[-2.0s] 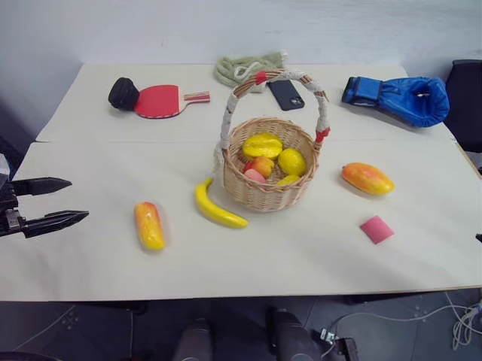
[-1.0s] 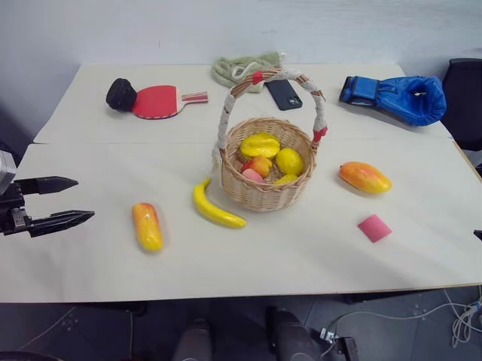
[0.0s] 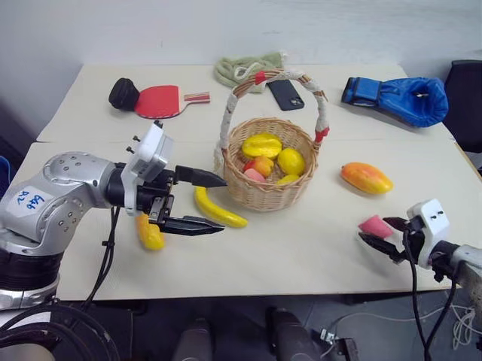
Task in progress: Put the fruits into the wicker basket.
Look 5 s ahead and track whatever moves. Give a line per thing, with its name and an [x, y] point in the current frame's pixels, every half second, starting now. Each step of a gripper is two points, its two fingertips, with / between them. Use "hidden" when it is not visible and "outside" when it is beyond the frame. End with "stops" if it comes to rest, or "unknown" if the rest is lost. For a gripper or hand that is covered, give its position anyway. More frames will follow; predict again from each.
slender red-yellow mango: [148, 226] [148, 226] [148, 226] [150, 226] [152, 225] [154, 224] [180, 206] [223, 178] [266, 150] [278, 165] [278, 169]
pink square sponge: [376, 229] [407, 229] [439, 229] hidden hidden hidden hidden hidden hidden hidden hidden
wicker basket: [270, 151] [270, 151] [270, 151] [270, 151] [270, 151] [270, 151] [272, 151] [276, 149] [280, 148] [277, 150] [276, 151]
left gripper: [227, 184]/[224, 228] [233, 172]/[232, 215] [238, 160]/[239, 202] [218, 170]/[222, 202] [192, 192]/[197, 206] [166, 213]/[172, 210] [188, 202]/[196, 195] [233, 175]/[241, 168] [277, 149]/[287, 141] [260, 163]/[269, 157] [212, 187]/[220, 183]
right gripper: [359, 234]/[383, 219] [391, 226]/[406, 217] [424, 219]/[430, 216] [401, 215]/[408, 207] [351, 219]/[356, 194] [301, 223]/[305, 180] [292, 223]/[299, 177] [296, 221]/[306, 176] [300, 219]/[313, 175] [300, 218]/[314, 175] [299, 214]/[312, 174]

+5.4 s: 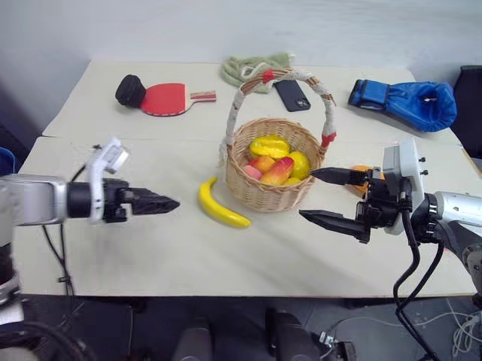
yellow banana: [218, 209] [222, 208] [231, 200] [244, 182] [258, 163] [281, 146] [261, 156] [268, 158] [253, 156] stops
plump orange mango: [373, 182] [376, 184] [377, 184] [377, 184] [377, 184] [377, 184] [374, 183] [381, 186] [363, 177] [365, 177] [328, 169]
pink square sponge: [453, 240] hidden hidden hidden hidden hidden hidden [461, 246] [443, 230] stops
wicker basket: [276, 151] [279, 152] [281, 152] [281, 152] [281, 152] [281, 150] [276, 151] [285, 153] [267, 150] stops
left gripper: [173, 205]/[180, 203] [213, 198]/[221, 195] [230, 192]/[238, 190] [242, 177]/[249, 176] [253, 162]/[260, 162] [276, 137]/[284, 135] [232, 141]/[238, 138] [223, 151]/[220, 183] [266, 153]/[263, 187] [265, 144]/[265, 178] [242, 135]/[245, 169]
right gripper: [298, 211]/[310, 173] [297, 216]/[313, 175] [297, 218]/[315, 176] [299, 216]/[316, 174] [302, 215]/[317, 171] [305, 216]/[323, 173] [317, 214]/[337, 174] [417, 214]/[452, 193] [381, 207]/[409, 186] [360, 190]/[381, 173] [317, 181]/[331, 156]

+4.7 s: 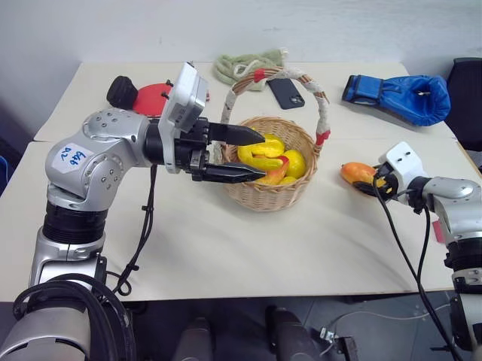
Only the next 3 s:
slender red-yellow mango: [273, 171] [266, 171] [272, 168] [271, 168] [270, 168] [334, 161] [399, 154]
yellow banana: [255, 156] [249, 154] [251, 156] [250, 156] [248, 156] [318, 143] [388, 131]
plump orange mango: [366, 178] [303, 163] [269, 146] [265, 144] [263, 144] [340, 135] [416, 127]
wicker basket: [271, 150] [265, 148] [271, 146] [271, 146] [268, 146] [339, 139] [409, 132]
left gripper: [265, 140]/[266, 174] [226, 132]/[230, 165] [219, 129]/[225, 160] [218, 124]/[225, 155] [226, 116]/[232, 147] [230, 113]/[236, 144] [235, 110]/[240, 141]
right gripper: [352, 183]/[371, 168] [294, 179]/[305, 149] [263, 153]/[283, 129] [291, 147]/[312, 125] [290, 130]/[297, 141] [374, 143]/[380, 139] [457, 156]/[463, 137]

